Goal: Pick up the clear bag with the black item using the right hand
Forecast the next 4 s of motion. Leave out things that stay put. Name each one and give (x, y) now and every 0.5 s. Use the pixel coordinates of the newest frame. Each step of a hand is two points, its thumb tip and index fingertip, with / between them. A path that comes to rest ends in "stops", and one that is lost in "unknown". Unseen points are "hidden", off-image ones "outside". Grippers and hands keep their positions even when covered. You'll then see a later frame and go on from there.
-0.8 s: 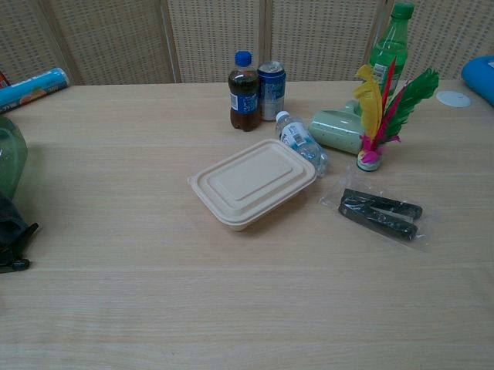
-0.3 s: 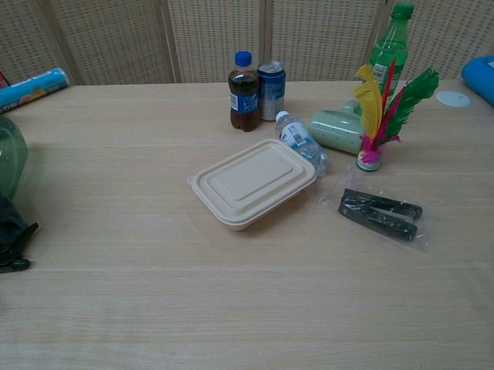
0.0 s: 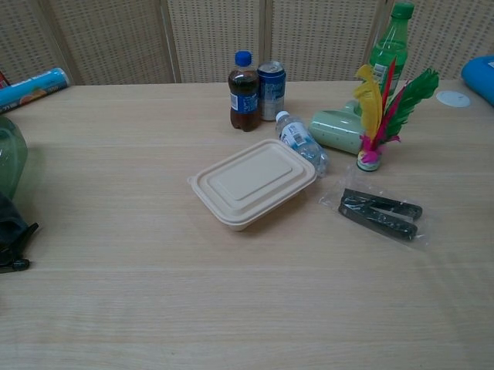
clear bag with black item: (377, 211) (377, 211) (377, 211) (377, 211) (377, 211) (379, 214) (383, 220) (406, 182) (442, 48)
right robot hand: outside (424, 260)/(381, 160) (394, 245)/(365, 162) (383, 247)/(363, 171) (386, 247)/(367, 170) (390, 245)/(378, 187) (393, 250)/(391, 214) (415, 209)/(415, 173) (462, 85)/(468, 32)

